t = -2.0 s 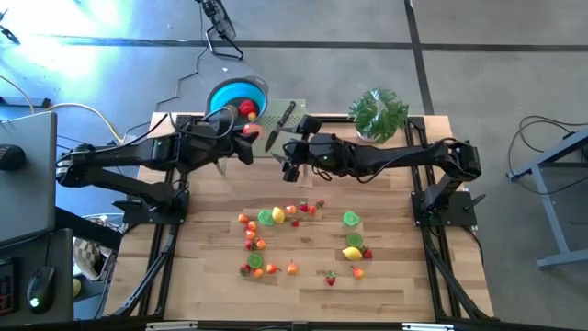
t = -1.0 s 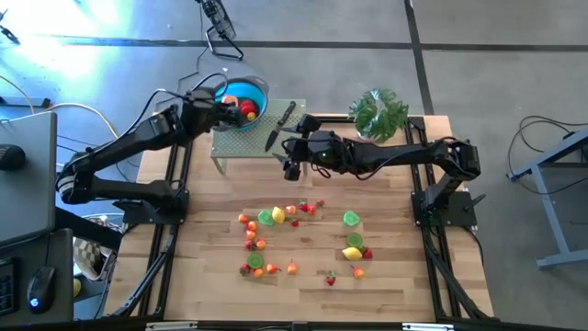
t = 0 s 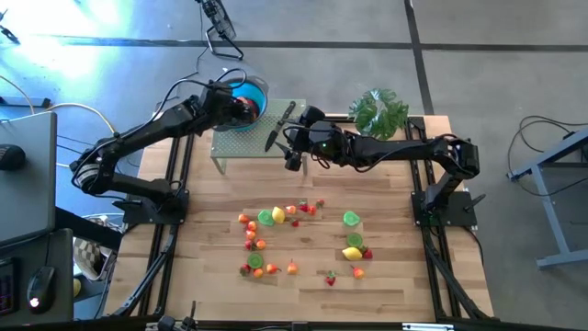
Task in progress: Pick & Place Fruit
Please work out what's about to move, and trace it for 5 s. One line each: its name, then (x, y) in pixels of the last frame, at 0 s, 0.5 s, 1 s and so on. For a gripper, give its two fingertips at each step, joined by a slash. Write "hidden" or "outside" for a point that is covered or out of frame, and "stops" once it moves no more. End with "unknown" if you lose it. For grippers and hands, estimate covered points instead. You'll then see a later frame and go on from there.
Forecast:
red apple half: (241, 104) (241, 112) (242, 117) stops
robot's left gripper: (236, 103)/(245, 105) (237, 103)/(247, 105) (238, 103)/(240, 103) (249, 122)/(249, 122) (255, 150)/(255, 150) (249, 183)/(249, 183) (250, 208)/(250, 208) (253, 206)/(253, 206) (253, 203)/(253, 203) (245, 206)/(245, 206) (254, 211)/(254, 211)
robot's right gripper: (277, 141)/(285, 121) (277, 141)/(285, 121) (277, 143)/(284, 124) (279, 154)/(286, 135) (282, 182)/(287, 162) (281, 206)/(285, 186) (285, 221)/(288, 210) (291, 221)/(291, 221) (295, 224)/(295, 224) (293, 224)/(293, 224) (294, 212)/(294, 212)

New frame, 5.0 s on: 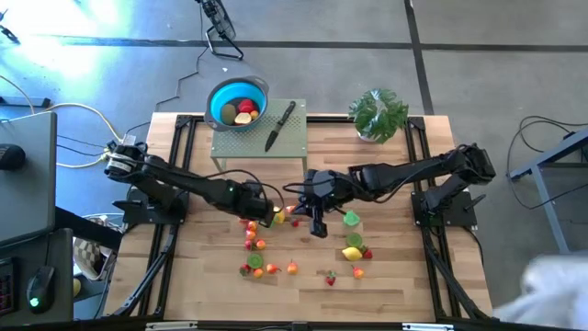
green toy fruit half: (266, 219) (269, 226) (274, 230) (280, 230) (282, 231) (284, 232) (296, 235) (312, 237) (317, 236) stops
yellow lemon: (278, 215) (284, 215) (289, 211) (293, 207) stops
orange cherry: (291, 210) (293, 209) (295, 205) (296, 199) stops
robot's left gripper: (254, 211)/(254, 211) (258, 215)/(258, 215) (272, 219)/(272, 219) (282, 219)/(282, 219) (269, 227)/(269, 227) (272, 233)/(272, 233) (288, 236)/(288, 236) (301, 235)/(301, 235) (286, 223)/(286, 223) (268, 203)/(268, 203) (272, 206)/(272, 206)
robot's right gripper: (294, 212)/(294, 212) (302, 208)/(302, 208) (307, 208)/(307, 208) (308, 209)/(308, 209) (308, 209)/(308, 209) (308, 209)/(308, 209) (309, 211)/(309, 211) (310, 213)/(310, 213) (325, 221)/(325, 221) (322, 226)/(322, 226) (322, 227)/(322, 227)

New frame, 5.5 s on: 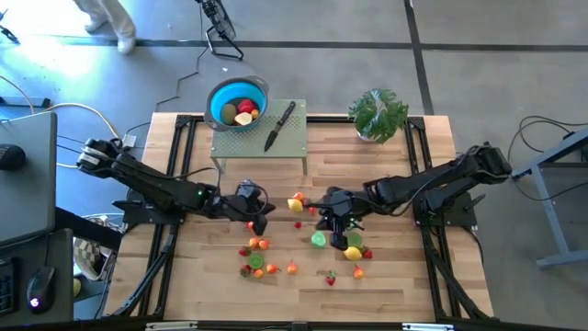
green toy fruit half: (318, 239) (318, 239) (317, 240) (318, 241) hidden hidden hidden hidden hidden (310, 213) (309, 209)
robot's right gripper: (317, 229)/(317, 229) (316, 235)/(316, 234) (313, 243)/(310, 228) (315, 251)/(311, 233) (317, 254)/(313, 236) (317, 250)/(313, 233) (318, 251)/(314, 234) (319, 248)/(315, 236) (315, 245)/(312, 232) (309, 225)/(308, 210) (307, 217)/(307, 202)

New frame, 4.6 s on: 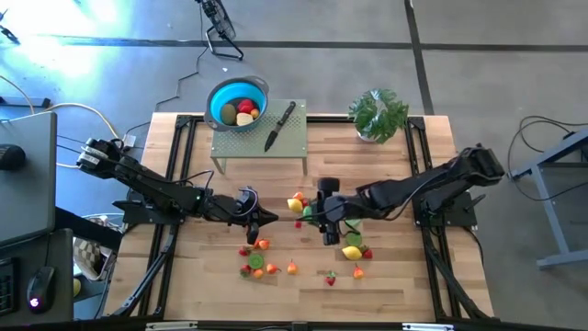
green toy fruit half: (310, 213) (309, 208) (308, 218) (307, 221) (307, 214) (307, 201) (308, 193) stops
robot's left gripper: (279, 220)/(279, 220) (279, 220)/(279, 220) (279, 220)/(279, 220) (279, 216)/(279, 216) (285, 196)/(287, 200) (296, 193)/(299, 197) (302, 193)/(306, 195) (303, 189)/(309, 190) stops
robot's right gripper: (309, 222)/(308, 207) (306, 217)/(307, 202) (305, 226)/(305, 211) (303, 229)/(303, 213) (303, 220)/(304, 205) (302, 206)/(305, 191) (304, 199)/(306, 184) stops

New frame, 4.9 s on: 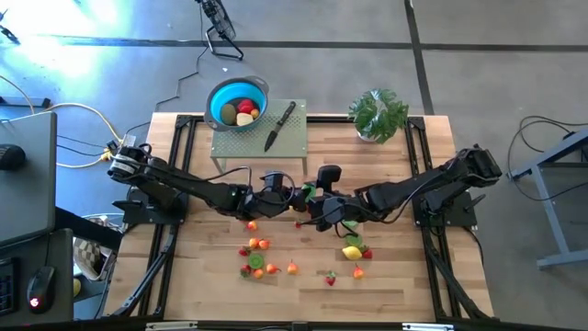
green toy fruit half: (309, 191) (308, 185) (304, 176) (293, 163) (279, 146) (265, 125) (253, 110) (244, 104) (239, 104) (242, 110) (244, 114)
robot's left gripper: (307, 190)/(310, 191) (307, 188)/(310, 188) (303, 171)/(306, 172) (293, 159)/(297, 161) (276, 141)/(280, 142) (263, 118)/(268, 119) (249, 107)/(254, 108) (237, 100)/(242, 100) (231, 101)/(236, 101) (229, 101)/(239, 102) (237, 105)/(244, 107)
robot's right gripper: (304, 200)/(306, 184) (310, 199)/(313, 179) (330, 180)/(339, 157) (338, 177)/(348, 154) (338, 173)/(349, 150) (338, 157)/(351, 136) (339, 147)/(354, 128) (341, 141)/(356, 122) (342, 135)/(358, 118) (342, 135)/(358, 117) (330, 158)/(338, 139)

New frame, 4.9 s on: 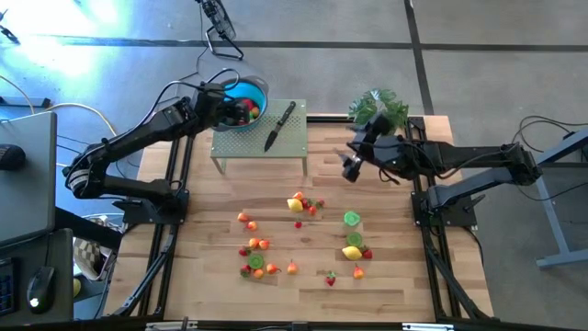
robot's left gripper: (232, 103)/(242, 104) (245, 114)/(245, 114) (239, 119)/(239, 119) (239, 119)/(239, 119) (246, 134)/(246, 134) (252, 160)/(252, 160) (258, 191)/(258, 191) (257, 216)/(257, 216) (243, 218)/(243, 218) (234, 222)/(234, 222) (231, 218)/(232, 222)
robot's right gripper: (334, 149)/(345, 129) (324, 157)/(326, 150) (299, 173)/(299, 173) (266, 191)/(266, 191) (283, 180)/(283, 180) (288, 189)/(288, 189) (293, 216)/(293, 216) stops

